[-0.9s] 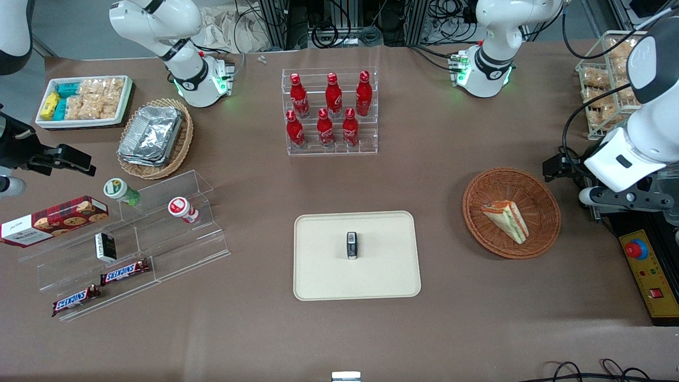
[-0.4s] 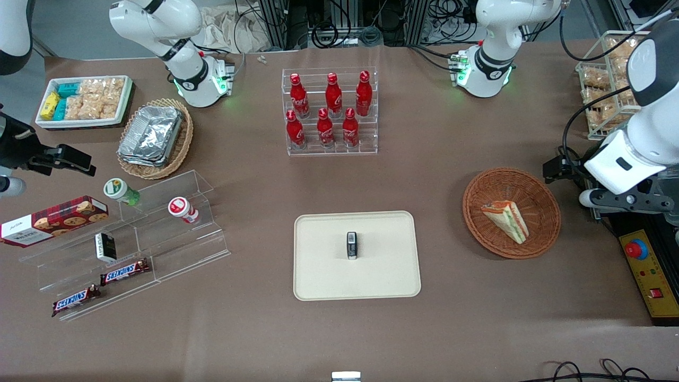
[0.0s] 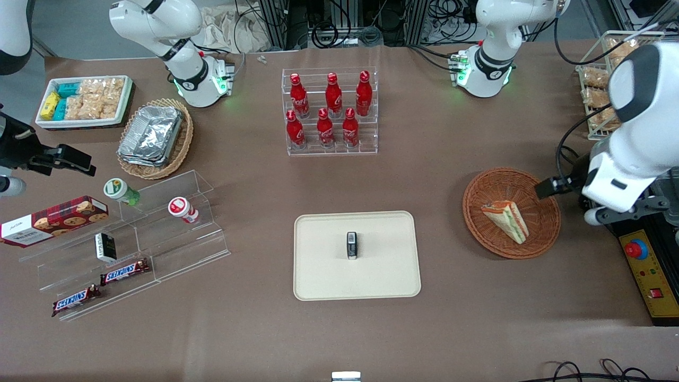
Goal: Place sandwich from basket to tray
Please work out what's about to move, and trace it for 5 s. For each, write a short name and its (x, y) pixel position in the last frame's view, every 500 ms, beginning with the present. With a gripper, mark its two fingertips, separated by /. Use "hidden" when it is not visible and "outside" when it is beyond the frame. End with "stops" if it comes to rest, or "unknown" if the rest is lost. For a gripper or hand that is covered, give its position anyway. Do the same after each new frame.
wrapped triangular sandwich: (507, 220) (507, 220) (507, 220) (507, 220) (507, 220) (508, 222) (516, 220) (530, 208) (515, 207) (464, 227) (413, 247)
gripper: (540, 196)/(578, 187) (512, 214)/(541, 200) (503, 220)/(527, 205) (499, 224)/(520, 206) (498, 222)/(518, 204) (500, 220)/(511, 211) (508, 220)/(514, 215) (542, 202)/(548, 198) (497, 188)/(505, 186) (415, 225)/(421, 225) (398, 243)/(403, 243)

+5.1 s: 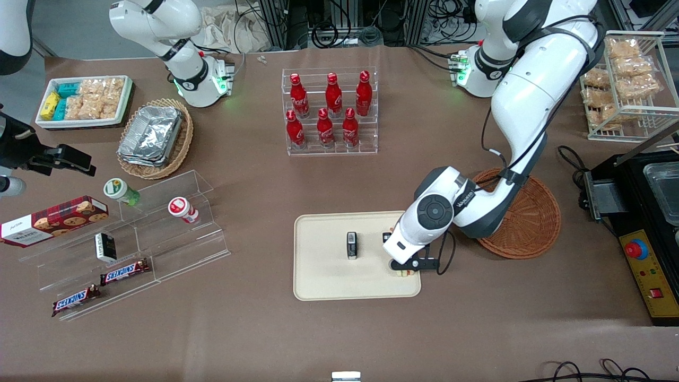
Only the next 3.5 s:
gripper: (398, 244)/(403, 243) (389, 243)/(410, 242) (394, 243)/(424, 240) (446, 235)/(479, 227) (510, 199)/(548, 196) (564, 177)/(605, 180) (573, 187)/(616, 190) (573, 187)/(618, 192)

